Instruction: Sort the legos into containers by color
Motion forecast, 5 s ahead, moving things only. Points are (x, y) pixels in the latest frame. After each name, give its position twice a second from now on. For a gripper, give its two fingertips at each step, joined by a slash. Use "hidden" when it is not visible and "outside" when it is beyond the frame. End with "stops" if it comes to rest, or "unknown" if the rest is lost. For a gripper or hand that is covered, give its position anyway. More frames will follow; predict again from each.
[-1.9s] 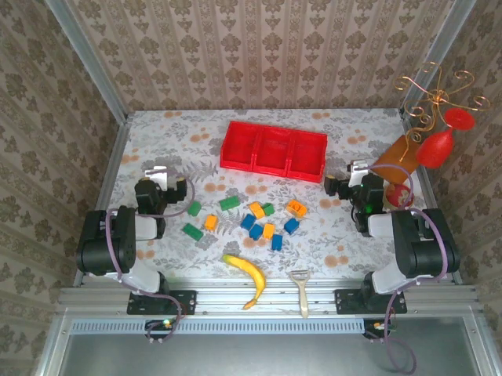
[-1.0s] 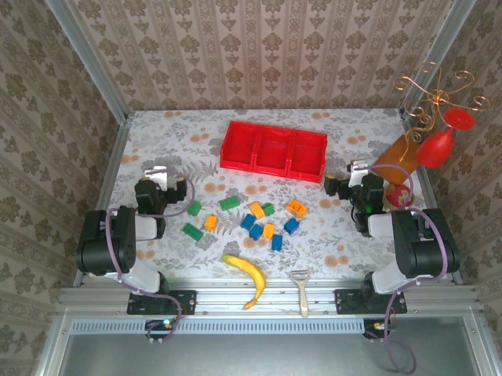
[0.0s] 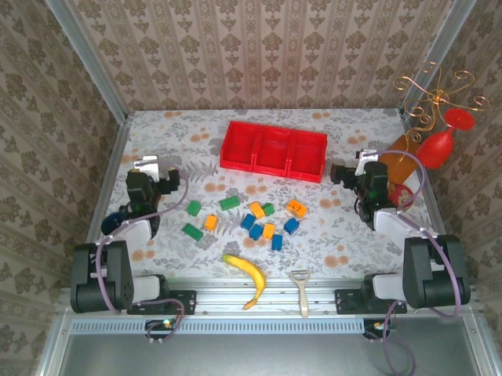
red three-compartment tray: (274, 151) (274, 151) (274, 151) (265, 150) (258, 160) (255, 159) stops
robot's left gripper: (143, 168)/(171, 167) (153, 156)/(179, 148) (190, 146)/(214, 141) (197, 147)/(221, 143) (194, 155)/(218, 151) (192, 155)/(216, 150) (178, 161)/(204, 156) (169, 190)/(193, 185) (178, 209)/(201, 206) (183, 212)/(203, 209) (179, 210)/(195, 208)
robot's right gripper: (338, 165)/(365, 167) (325, 158)/(350, 163) (316, 163)/(331, 167) (309, 165)/(315, 165) (306, 166)/(309, 166) (302, 166)/(307, 167) (297, 166)/(310, 167) (303, 162)/(324, 165) (302, 184)/(329, 189) (306, 183)/(335, 189) (306, 183)/(334, 189)

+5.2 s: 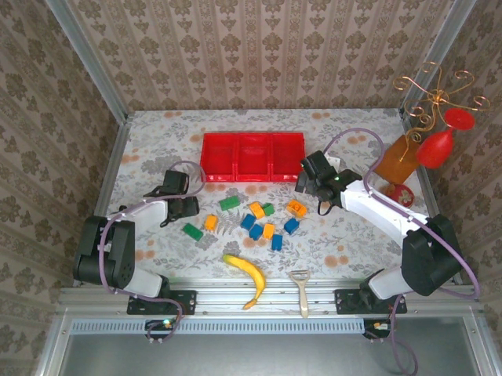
robot's left gripper: (179, 209)/(193, 207) (184, 205)/(192, 204) (197, 168)/(205, 168) (214, 156)/(221, 157) (215, 157)/(226, 159) (207, 155)/(223, 157) (192, 180)/(220, 182) (207, 193)/(232, 201) (216, 199)/(237, 207) (213, 199)/(229, 203) (214, 198)/(228, 201)

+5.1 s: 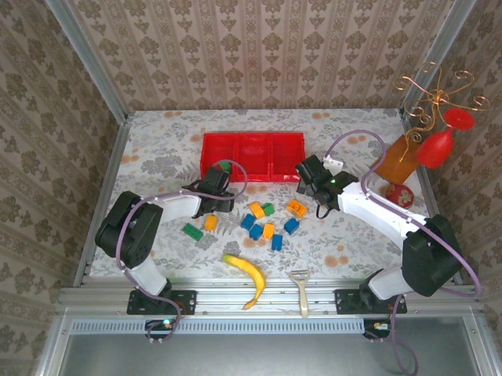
robot's left gripper: (214, 199)/(228, 201) (216, 199)/(223, 200) (213, 186)/(220, 186) (214, 162)/(222, 162) (214, 158)/(222, 159) (208, 156)/(222, 156) (198, 150)/(223, 150) (176, 165)/(204, 161) (168, 178)/(196, 172) (166, 183)/(193, 176) (166, 188)/(192, 181)
robot's right gripper: (309, 184)/(338, 193) (309, 184)/(338, 192) (307, 183)/(336, 191) (298, 192)/(327, 195) (295, 205)/(319, 204) (290, 206)/(311, 205) (290, 210)/(312, 208) (289, 211)/(310, 208) (294, 207)/(311, 206) (297, 212)/(305, 212) (293, 193)/(301, 194)

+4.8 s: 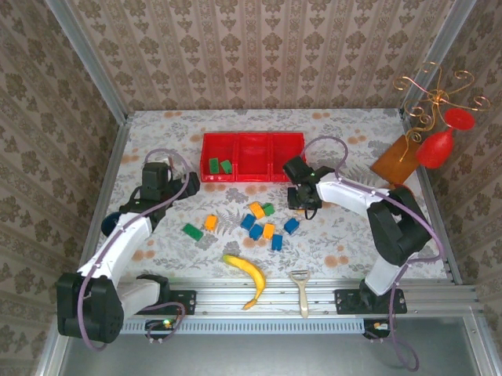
rounded orange lego brick: (300, 203) hidden hidden hidden (281, 166) stops
robot's left gripper: (166, 186)/(192, 178) (165, 189)/(191, 181) (164, 191)/(189, 183) (163, 191)/(188, 183) (163, 191)/(188, 183) (163, 191)/(188, 183) (163, 195)/(188, 186) stops
robot's right gripper: (295, 205)/(304, 205) (288, 176)/(297, 176) (281, 161)/(290, 160) (281, 155)/(290, 154) (280, 157)/(293, 155) (277, 159)/(293, 157) (284, 189)/(304, 188) (289, 208)/(313, 208) (288, 213)/(314, 213) (286, 218)/(313, 217) (287, 221)/(313, 219)

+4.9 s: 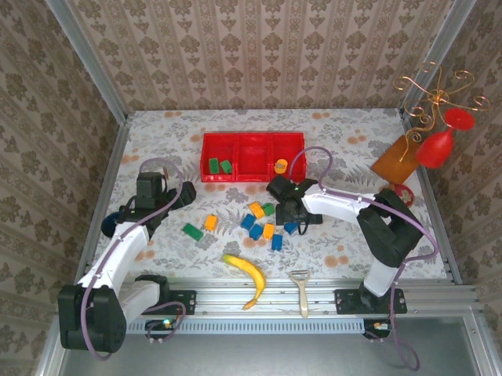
robot's right gripper: (286, 219)/(312, 218) (291, 224)/(312, 223) (291, 227)/(307, 226) (292, 227)/(300, 227) (292, 227)/(300, 227) (291, 224)/(299, 224) (287, 216)/(296, 215) (273, 196)/(282, 195) (252, 169)/(260, 168) (247, 156)/(255, 154) (245, 156)/(255, 153)

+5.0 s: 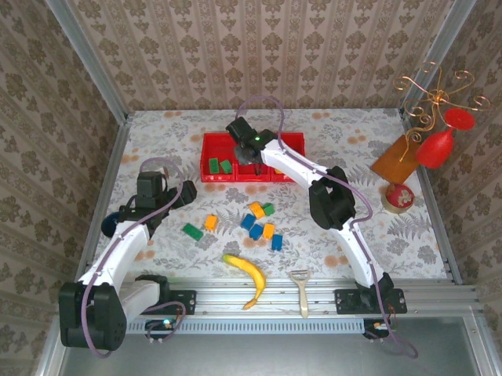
robot's right gripper: (245, 156)/(254, 153) (244, 156)/(257, 152) (251, 166)/(268, 161) (274, 198)/(296, 195) (279, 222)/(305, 218) (280, 242)/(305, 238) (278, 249)/(303, 245) (276, 249)/(301, 245) (277, 249)/(302, 246) (275, 249)/(297, 247) (270, 246)/(289, 244)

